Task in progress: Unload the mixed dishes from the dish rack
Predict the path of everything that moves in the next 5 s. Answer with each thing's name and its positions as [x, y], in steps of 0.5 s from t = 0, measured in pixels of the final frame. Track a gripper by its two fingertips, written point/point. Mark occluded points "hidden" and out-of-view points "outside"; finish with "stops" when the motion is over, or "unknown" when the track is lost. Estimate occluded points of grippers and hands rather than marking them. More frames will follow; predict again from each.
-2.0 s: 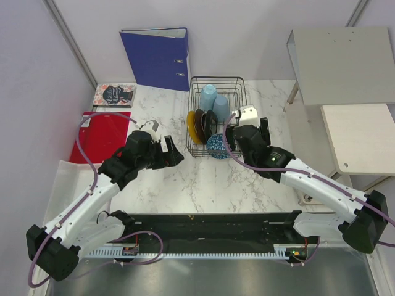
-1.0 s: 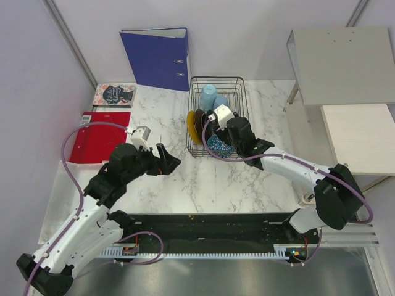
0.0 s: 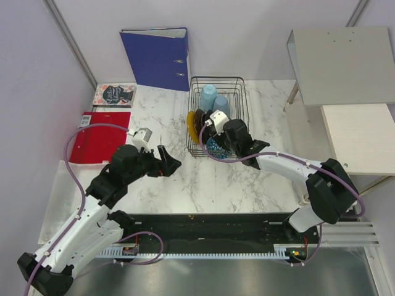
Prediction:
blue patterned bowl: [219, 146] [219, 146] [219, 146] [219, 147] [220, 147] [221, 142] [222, 140] [207, 120] [195, 140] [196, 152] [195, 155]
robot's left gripper: [164, 161]/[180, 162] [164, 161]/[180, 162] [164, 162]/[180, 163] [164, 162]/[180, 163] [164, 163]/[181, 163] [165, 163]/[181, 163] [165, 163]/[181, 163] [164, 158]/[178, 158] [155, 144]/[171, 144] [160, 144]/[176, 144] [169, 148]/[184, 148]
robot's right gripper: [221, 140]/[230, 132] [225, 139]/[231, 134] [228, 137]/[231, 135] [231, 138]/[232, 137] [233, 138]/[234, 137] [238, 135]/[239, 134] [239, 133]/[240, 133] [222, 115]/[223, 115] [205, 140]/[206, 140] [206, 155]/[207, 155] [210, 156]/[211, 156]

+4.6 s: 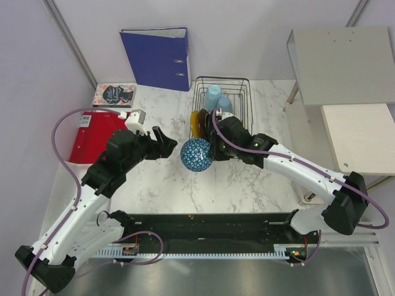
blue patterned bowl: [196, 155] [195, 155] [194, 155] [189, 152] [173, 137] [162, 120] [151, 115] [147, 115] stops
robot's left gripper: [160, 142]/[176, 142] [171, 149]/[185, 150] [175, 155]/[184, 156] [180, 155]/[180, 155] [165, 143]/[165, 143] [150, 124]/[150, 124] [140, 122]/[140, 122] [135, 124]/[141, 120] [129, 116]/[142, 107] [167, 117]/[184, 112] [172, 148]/[191, 144]
robot's right gripper: [208, 155]/[210, 155] [209, 156]/[210, 155] [207, 154]/[208, 154] [200, 155]/[210, 153] [216, 142]/[237, 139] [228, 154]/[249, 150] [228, 157]/[249, 153] [228, 158]/[249, 154] [228, 157]/[250, 153] [232, 151]/[254, 149] [211, 122]/[232, 122]

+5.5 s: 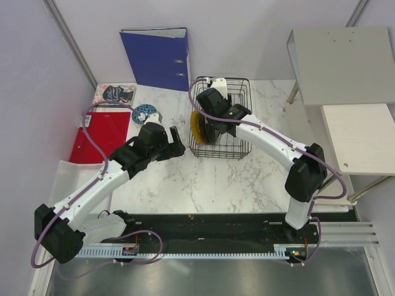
robot's left gripper: [164, 152]/[184, 148] [164, 154]/[184, 150] [163, 155]/[183, 150] [176, 137]/[196, 135] [199, 124]/[216, 124] [202, 125]/[218, 125] [202, 126]/[218, 126] [202, 126]/[218, 125] [202, 126]/[218, 126] [199, 125]/[216, 123] [204, 128]/[220, 127]
robot's right gripper: [213, 115]/[226, 113] [208, 124]/[221, 121] [210, 125]/[223, 122] [223, 115]/[246, 116] [237, 138]/[259, 138] [236, 139]/[258, 138] [235, 139]/[257, 139] [234, 140]/[256, 140] [234, 140]/[256, 139] [236, 140]/[258, 139] [237, 141]/[259, 141]

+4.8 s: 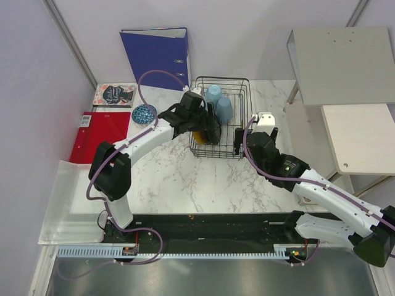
black plate: [214, 127] [214, 127] [214, 127] [214, 127] [214, 127] [214, 127] [217, 123] [213, 109] [188, 126] [197, 146] [202, 155]
robot's left gripper: [201, 127]/[218, 125] [204, 131]/[221, 130] [193, 126]/[211, 124] [203, 128]/[220, 127] [208, 132]/[224, 130] [213, 132]/[220, 131] [221, 129]/[221, 129] [223, 110]/[224, 110] [190, 136]/[191, 136] [189, 169]/[189, 169] [197, 165]/[198, 165]
robot's right gripper: [236, 140]/[259, 139] [239, 142]/[261, 142] [240, 142]/[262, 142] [240, 143]/[262, 143] [240, 144]/[263, 144] [242, 145]/[265, 145] [243, 145]/[265, 145] [244, 141]/[267, 141] [240, 123]/[264, 123] [217, 140]/[238, 136] [210, 153]/[225, 149]

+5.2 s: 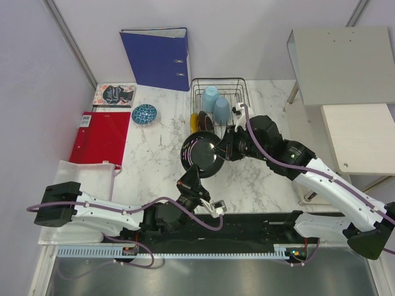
black plate: [202, 154] [206, 149] [208, 142] [206, 156] [203, 175] [205, 189] [208, 190] stops
robot's left gripper: [198, 165]/[198, 166] [186, 151]/[199, 167] [137, 130]/[163, 132] [155, 136]/[173, 129] [145, 139]/[160, 127] [145, 146]/[161, 134] [145, 149]/[161, 137] [146, 149]/[162, 138] [168, 133]/[187, 127] [195, 123]/[209, 121] [199, 126]/[210, 123]
robot's right gripper: [214, 150]/[216, 149] [219, 146]/[219, 146] [221, 146]/[221, 146] [221, 145]/[221, 145] [214, 175]/[214, 175] [215, 185]/[215, 185] [214, 186]/[225, 186] [224, 175]/[239, 174] [224, 157]/[240, 154] [228, 149]/[245, 146] [229, 148]/[246, 145]

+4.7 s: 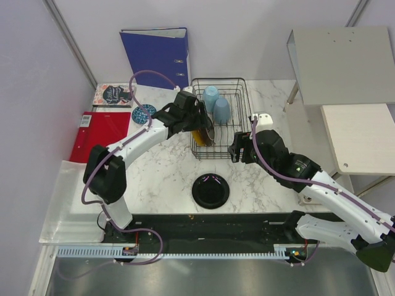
red floral plate: [206, 128] [206, 128] [205, 127] [207, 114] [206, 122] [191, 143] [195, 146] [201, 149] [206, 152] [216, 160] [221, 178]
robot's left gripper: [196, 127]/[210, 124] [203, 127]/[209, 125] [210, 125]/[210, 125] [205, 114]/[205, 114] [207, 114]/[207, 114] [189, 162]/[189, 162] [197, 163]/[197, 163] [201, 166]/[201, 166] [204, 168]/[204, 168] [180, 139]/[200, 156] [149, 132]/[171, 131]
robot's right gripper: [229, 148]/[246, 146] [229, 148]/[246, 146] [229, 148]/[246, 145] [232, 146]/[250, 144] [240, 138]/[259, 138] [239, 135]/[258, 136] [221, 147]/[236, 145] [221, 143]/[236, 141] [220, 145]/[220, 145] [233, 137]/[233, 137] [236, 174]/[236, 174]

